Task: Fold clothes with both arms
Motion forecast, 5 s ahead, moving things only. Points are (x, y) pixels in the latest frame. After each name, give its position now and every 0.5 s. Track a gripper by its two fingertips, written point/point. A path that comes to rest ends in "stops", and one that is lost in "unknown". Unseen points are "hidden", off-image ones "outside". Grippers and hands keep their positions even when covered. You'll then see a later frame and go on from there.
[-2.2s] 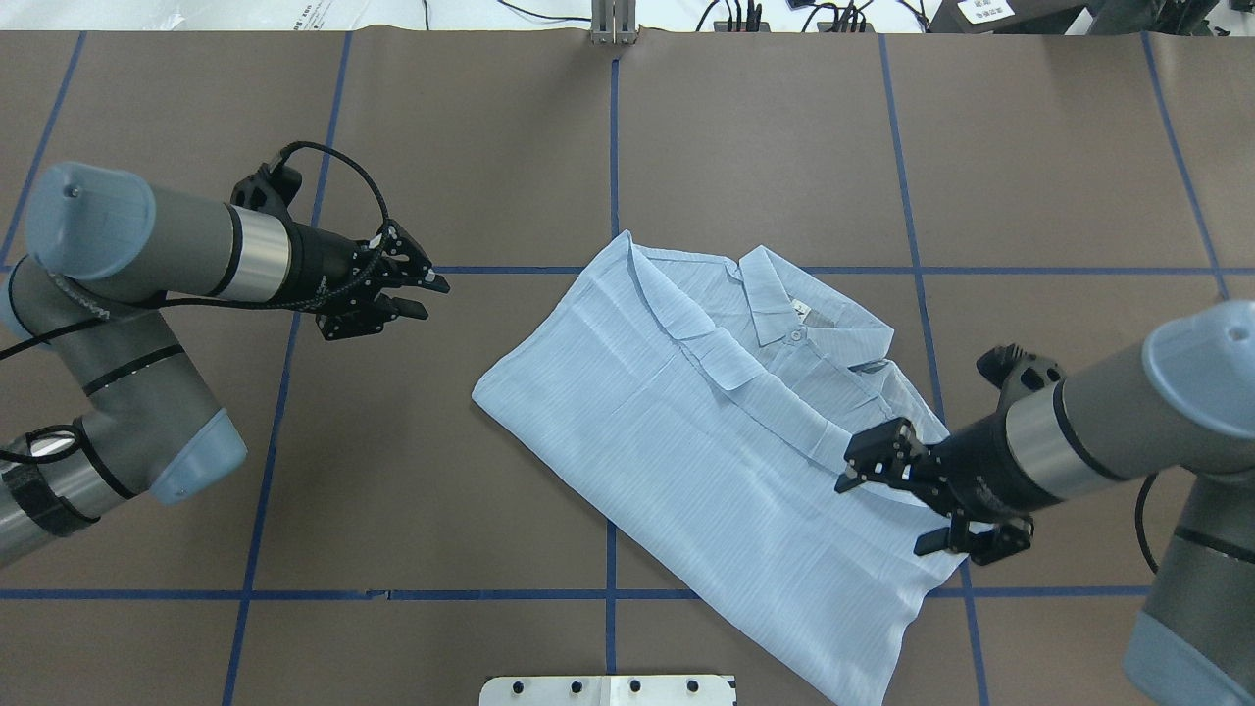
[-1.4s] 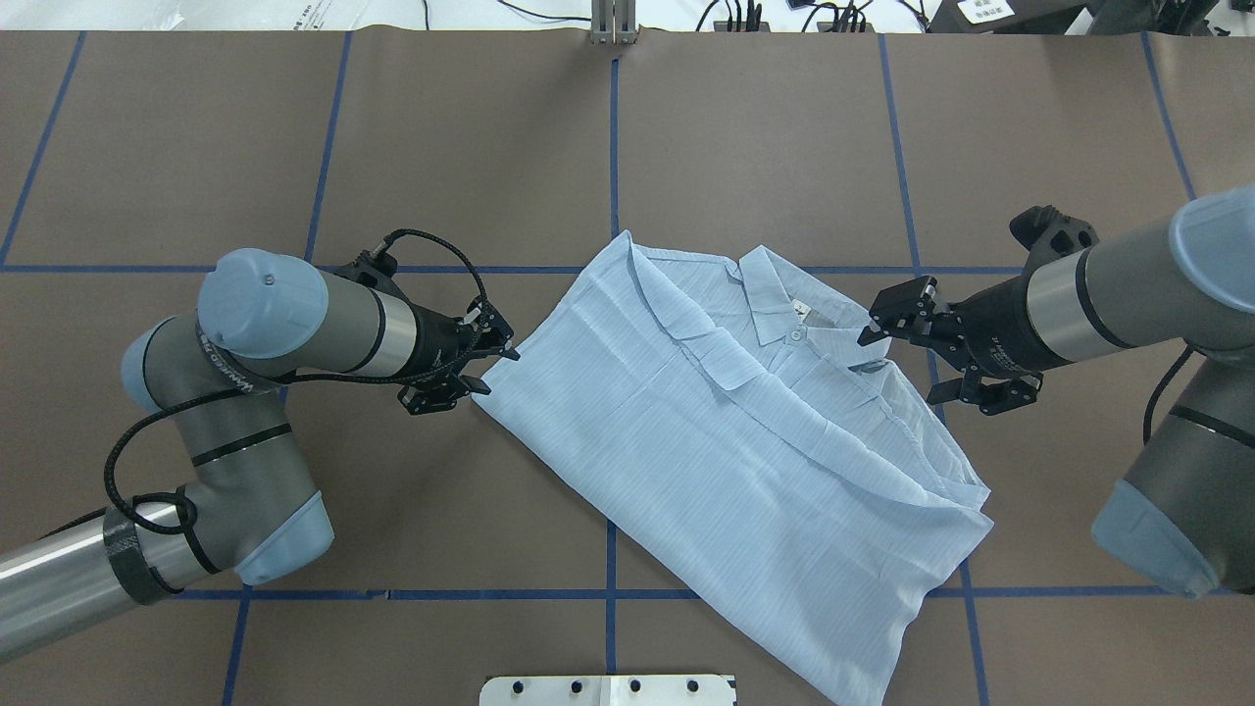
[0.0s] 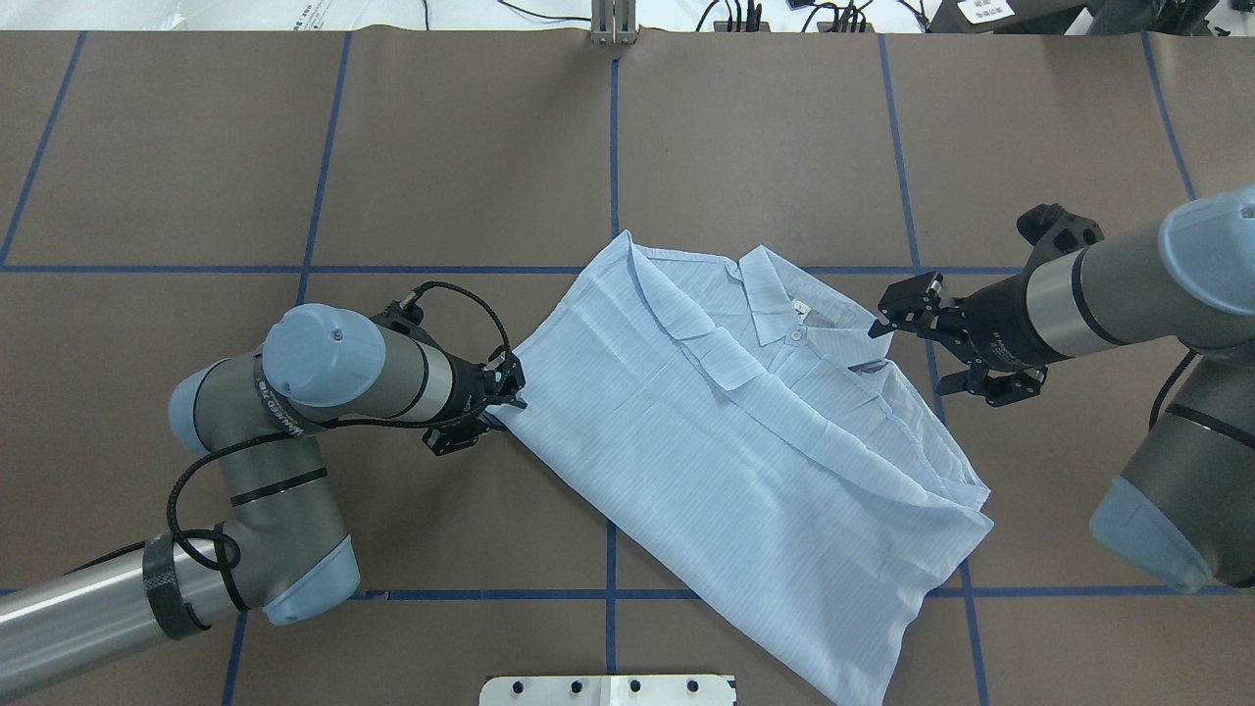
light blue shirt: (739, 447) (724, 439) (679, 408) (663, 384) (661, 378) (659, 377) (659, 377) (659, 377) (669, 381) (687, 389) (690, 390)
robot's left gripper: (502, 424)/(523, 400) (501, 376)/(501, 376) (483, 254)/(483, 254) (522, 186)/(524, 184) (505, 186)/(527, 166) (463, 201)/(488, 181) (444, 208)/(469, 189) (442, 211)/(467, 192) (441, 210)/(466, 191) (434, 204)/(460, 184) (430, 198)/(456, 178)
robot's right gripper: (874, 332)/(936, 384) (872, 331)/(933, 383) (871, 325)/(931, 377) (819, 326)/(880, 375) (718, 373)/(782, 412) (675, 462)/(752, 465) (689, 496)/(757, 462) (719, 500)/(782, 461) (766, 494)/(828, 454) (854, 491)/(917, 448) (920, 483)/(985, 443)

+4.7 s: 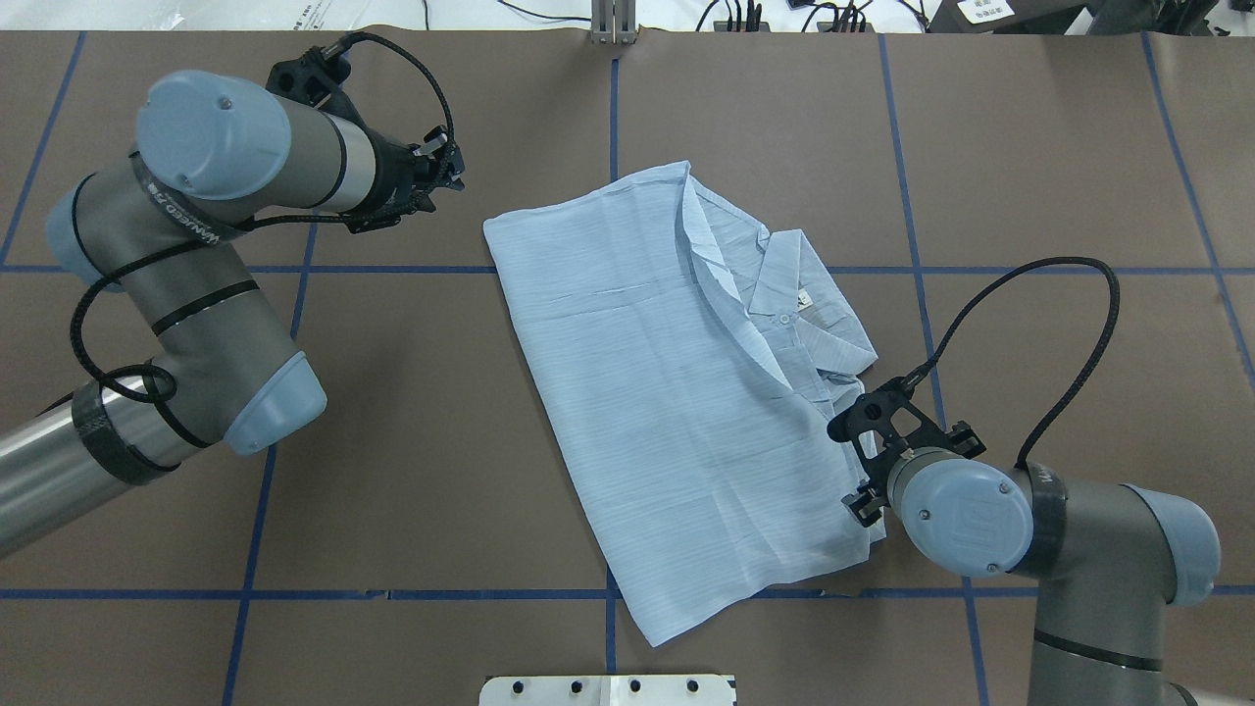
robot's left gripper: (432, 202)/(458, 182) (428, 194)/(454, 174) (426, 192)/(453, 171) (427, 190)/(453, 168) (428, 191)/(455, 169) (428, 191)/(456, 169) (429, 191)/(456, 169) (429, 189)/(456, 167) (429, 188)/(456, 166) (435, 205)/(462, 182) (441, 296)/(468, 271)
robot's right gripper: (871, 486)/(934, 444) (948, 489)/(1013, 449) (931, 475)/(997, 439) (875, 461)/(948, 459) (845, 460)/(909, 499) (835, 484)/(892, 533) (839, 495)/(893, 541) (846, 502)/(886, 535) (860, 524)/(865, 527) (842, 551)/(842, 551) (785, 573)/(785, 574)

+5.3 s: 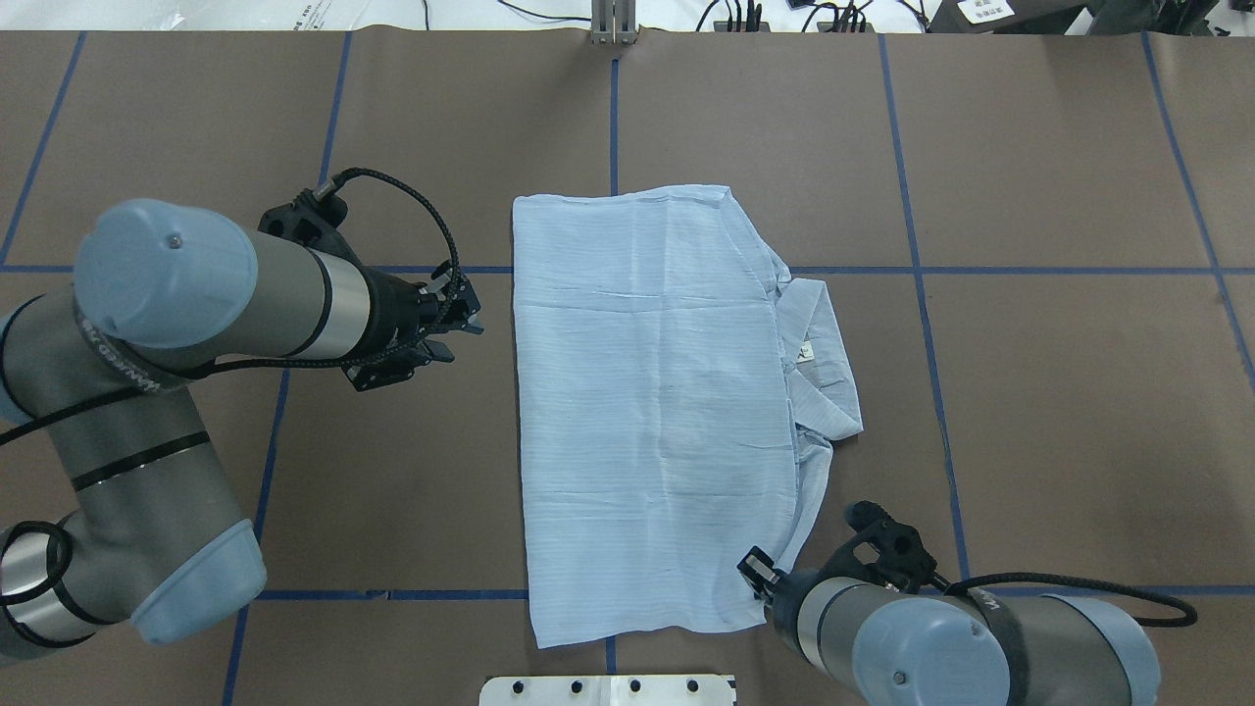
light blue shirt: (671, 410) (671, 410) (671, 410) (671, 410) (671, 410) (671, 410) (671, 410) (671, 410) (671, 410) (671, 383) (670, 359)
robot's left gripper: (449, 347)/(476, 321) (468, 445)/(496, 419) (496, 581)/(527, 551) (504, 632)/(538, 602) (507, 649)/(541, 619) (517, 651)/(550, 623) (520, 651)/(550, 625) (530, 647)/(553, 628) (547, 629)/(548, 628) (545, 532)/(545, 532) (530, 422)/(530, 421)
robot's right gripper: (766, 586)/(766, 587) (762, 595)/(762, 595) (769, 595)/(769, 596) (767, 596)/(767, 597) (767, 597)/(767, 597) (767, 597)/(767, 597) (767, 597)/(767, 597) (766, 597)/(767, 597) (765, 593)/(765, 593) (767, 535)/(767, 535) (762, 457)/(762, 457)

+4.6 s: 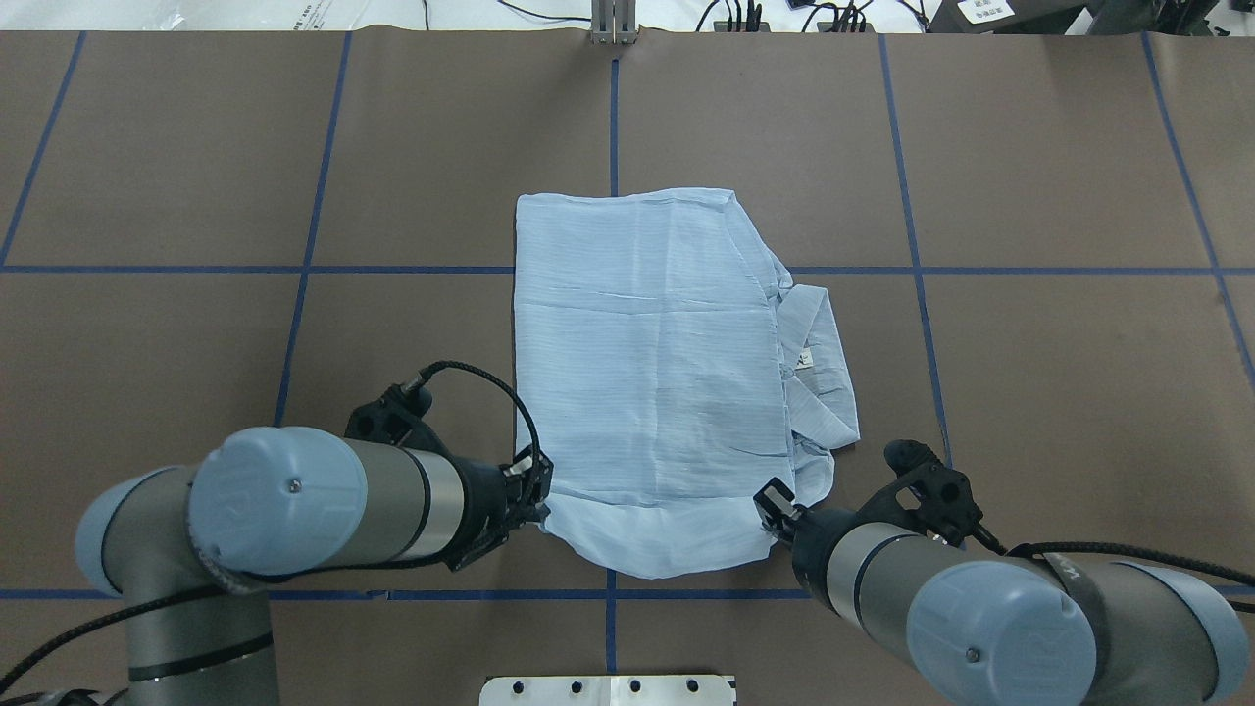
light blue shirt: (671, 378) (670, 355) (669, 333) (669, 318) (669, 305) (669, 292) stops
robot's left gripper: (542, 513)/(543, 512) (529, 407)/(529, 407) (529, 323)/(529, 323) (543, 252)/(543, 251) (543, 210)/(544, 210) (545, 192)/(545, 192) (533, 181)/(533, 181) (531, 183)/(532, 182) (495, 175)/(515, 158) (393, 173)/(416, 163) (197, 141)/(222, 140)
robot's right gripper: (769, 523)/(770, 523) (760, 443)/(760, 444) (769, 349)/(769, 350) (751, 249)/(751, 249) (739, 187)/(739, 187) (727, 172)/(727, 172) (729, 168)/(729, 168) (728, 168)/(733, 173) (727, 138)/(768, 166) (802, 147)/(865, 175) (947, 163)/(1016, 178)

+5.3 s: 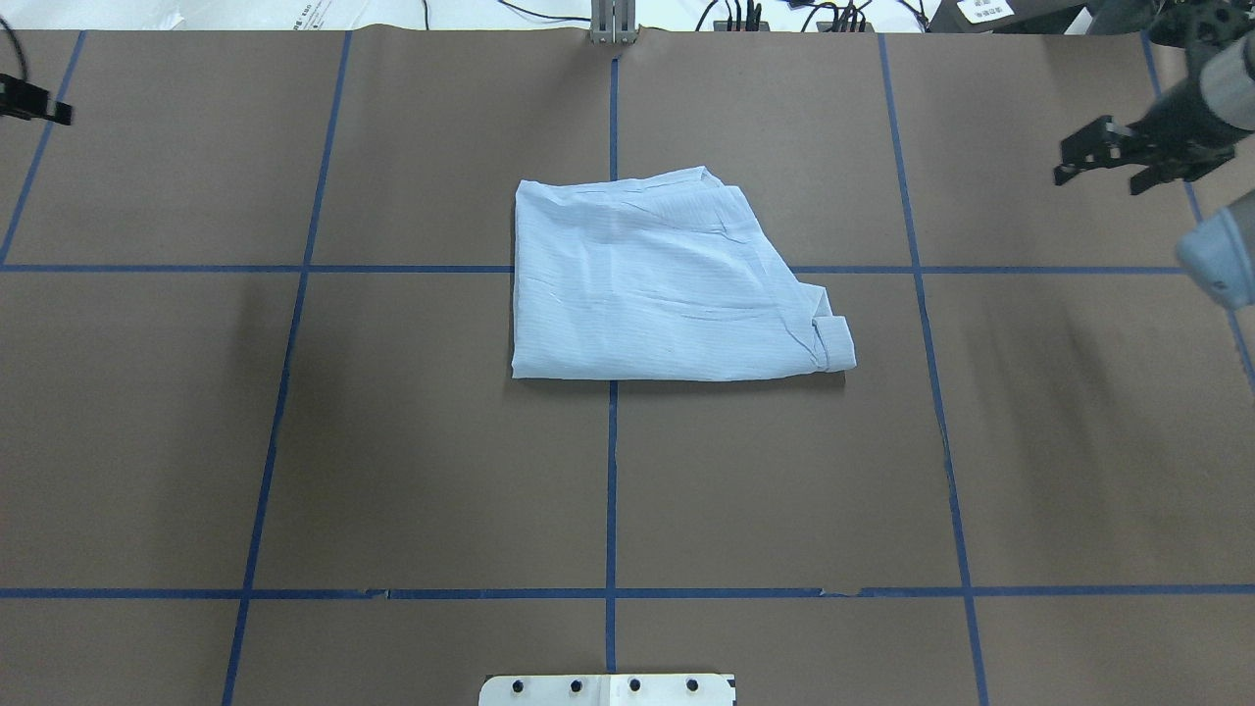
robot's left gripper: (41, 115)/(79, 120) outside outside outside outside outside outside outside outside stops
robot's right gripper: (1051, 179)/(1121, 187) (1228, 204)/outside outside outside outside outside outside outside outside outside outside

